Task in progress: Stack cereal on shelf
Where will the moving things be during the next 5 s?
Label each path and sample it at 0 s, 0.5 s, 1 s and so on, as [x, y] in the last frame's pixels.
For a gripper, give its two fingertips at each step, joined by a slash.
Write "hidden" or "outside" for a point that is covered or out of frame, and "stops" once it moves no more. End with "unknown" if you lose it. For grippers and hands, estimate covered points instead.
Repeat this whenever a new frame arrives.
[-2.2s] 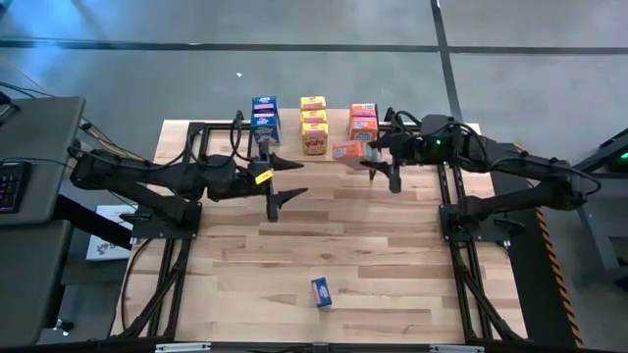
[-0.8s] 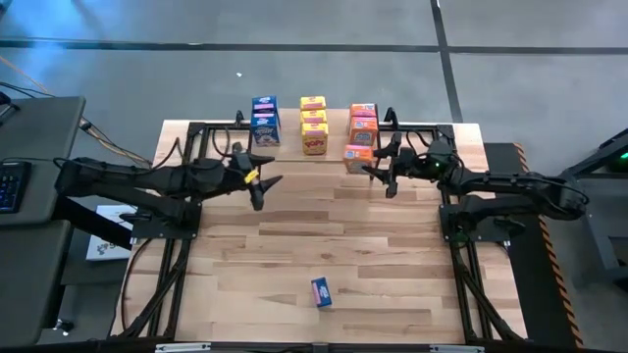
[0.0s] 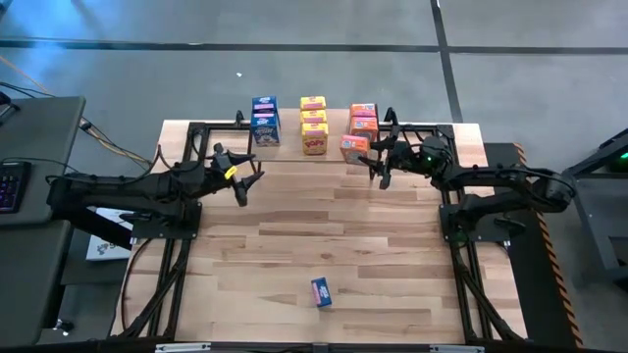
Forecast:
robot's right gripper: [358, 158]/[360, 146] [360, 153]/[363, 143] [360, 153]/[363, 143] [360, 152]/[364, 141] [360, 151]/[364, 141] [360, 152]/[364, 141] [362, 151]/[368, 136] [365, 151]/[372, 137] [366, 150]/[373, 137] [370, 152]/[378, 138] [378, 164]/[386, 150]

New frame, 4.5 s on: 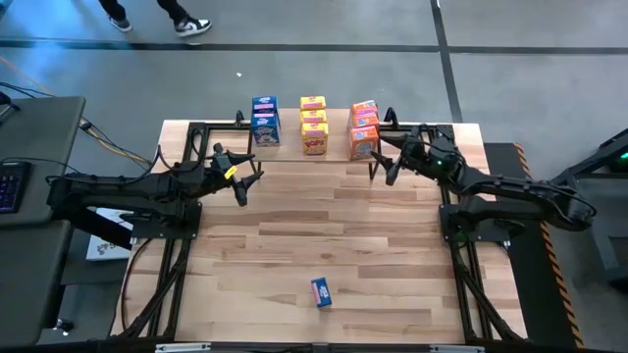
robot's right gripper: [370, 152]/[378, 138] [378, 164]/[386, 150] [371, 186]/[377, 170] [358, 223]/[361, 204] [350, 242]/[342, 222] [339, 246]/[328, 228] [332, 245]/[319, 229] [326, 247]/[316, 225] [320, 255]/[316, 233] [320, 268]/[319, 247] [311, 267]/[320, 250]

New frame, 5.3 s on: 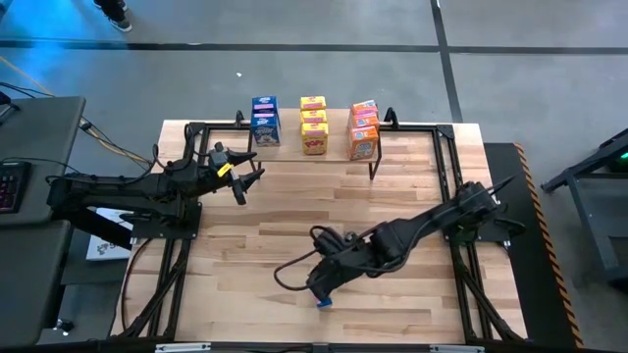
blue cereal box: [321, 292] [321, 292] hidden hidden hidden hidden hidden hidden hidden [306, 213] [306, 211]
robot's right gripper: [310, 275]/[323, 260] [315, 281]/[330, 270] [315, 287]/[331, 277] [311, 291]/[327, 280] [313, 300]/[330, 288] [315, 297]/[327, 288] [316, 294]/[322, 287] [304, 269]/[309, 261] [303, 236]/[306, 227] [308, 219]/[310, 210] [308, 220]/[309, 211]

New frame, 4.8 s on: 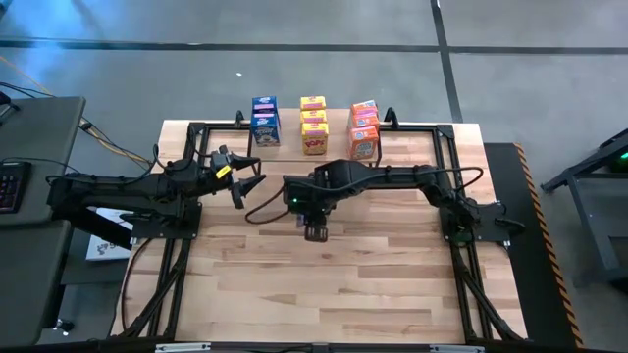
blue cereal box: [306, 213] [306, 208] [303, 200] [298, 200] [297, 199] [295, 198] [293, 197] [293, 197] [293, 195] [287, 182] [275, 160]
robot's left gripper: [261, 160]/[266, 175] [264, 167]/[267, 185] [272, 180]/[272, 197] [283, 190]/[283, 208] [289, 193]/[289, 210] [290, 192]/[290, 208] [290, 195]/[290, 206] [290, 196]/[290, 207] [290, 195]/[290, 206] [283, 181]/[284, 191] [270, 159]/[273, 169]
robot's right gripper: [308, 221]/[309, 211] [308, 216]/[309, 207] [306, 206]/[306, 197] [301, 205]/[301, 197] [298, 206]/[299, 198] [294, 206]/[294, 197] [294, 205]/[294, 197] [294, 208]/[295, 196] [297, 208]/[297, 191] [304, 192]/[304, 173] [315, 196]/[315, 177]

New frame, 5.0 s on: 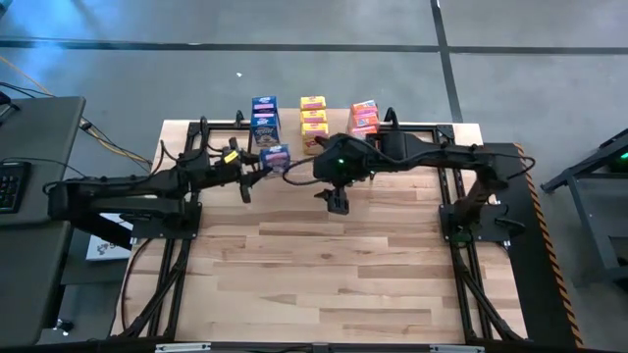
blue cereal box: [275, 160] [270, 154] [266, 148] [267, 145] [268, 143] [269, 143] [267, 140] stops
robot's left gripper: [270, 159]/[273, 169] [264, 152]/[268, 161] [261, 146]/[265, 155] [262, 144]/[266, 153] [263, 142]/[267, 150] [264, 143]/[268, 152] [262, 140]/[266, 148] [261, 139]/[267, 150] [260, 137]/[267, 149] [261, 135]/[268, 147] [262, 132]/[269, 144]
robot's right gripper: [315, 196]/[315, 177] [320, 211]/[320, 193] [318, 221]/[318, 203] stops

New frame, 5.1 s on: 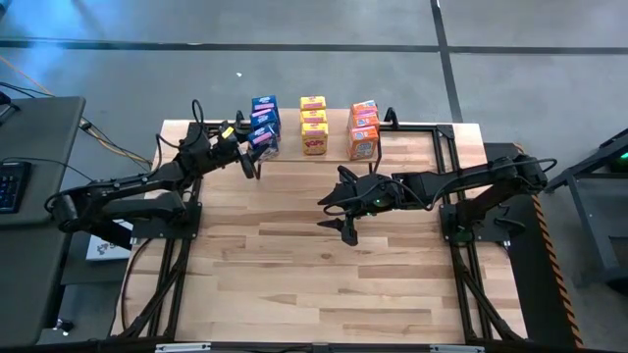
robot's left gripper: [262, 132]/[269, 144] [254, 126]/[261, 139] [246, 125]/[252, 139] [251, 149]/[255, 164] [247, 146]/[254, 159] [252, 141]/[260, 153] [247, 135]/[256, 147] [249, 140]/[256, 155] [264, 158]/[270, 172] [264, 154]/[273, 167] [263, 149]/[273, 161]

